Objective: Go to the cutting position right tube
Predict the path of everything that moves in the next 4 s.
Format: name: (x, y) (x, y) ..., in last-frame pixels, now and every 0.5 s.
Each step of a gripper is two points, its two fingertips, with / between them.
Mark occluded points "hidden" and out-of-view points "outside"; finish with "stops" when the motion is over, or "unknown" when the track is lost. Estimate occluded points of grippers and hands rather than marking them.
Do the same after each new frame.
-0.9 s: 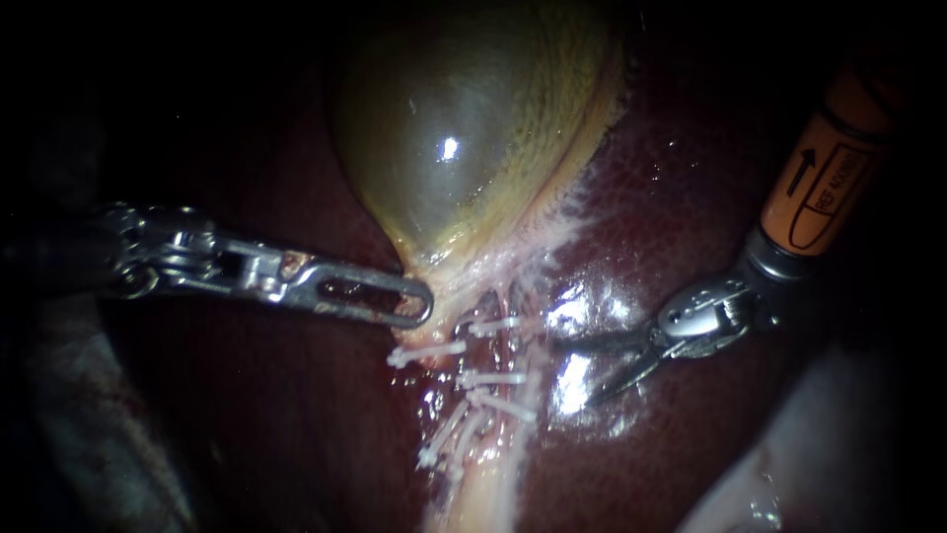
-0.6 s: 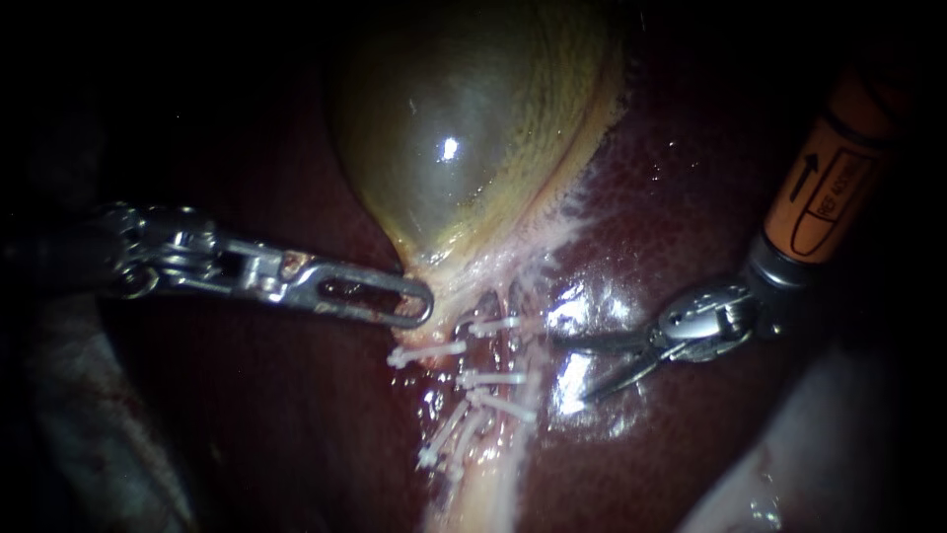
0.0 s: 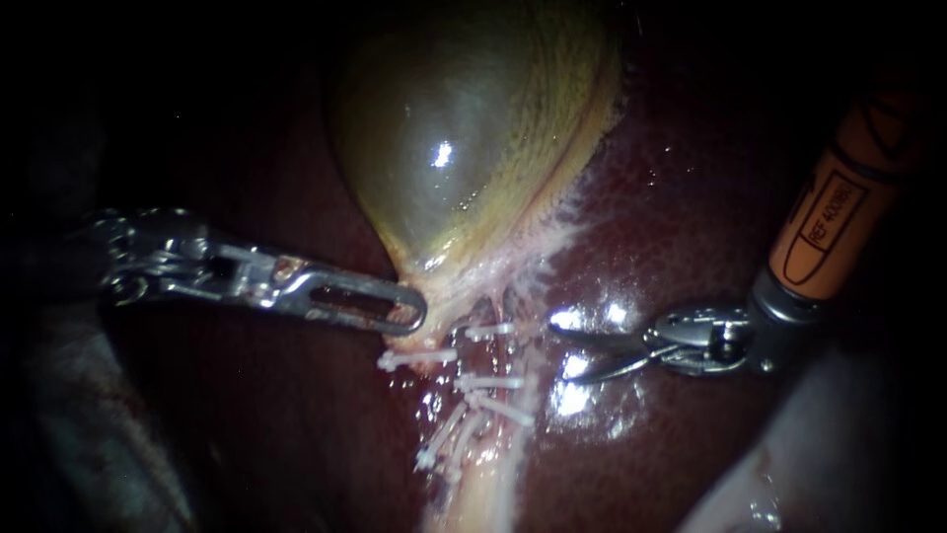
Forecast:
right gripper: (547, 326)/(565, 381) (535, 342)/(553, 395) (528, 346)/(543, 397) (518, 349)/(526, 396) (511, 354)/(511, 394) (506, 360)/(496, 396) (502, 363)/(482, 400) (494, 364)/(472, 401) (493, 364)/(469, 401)

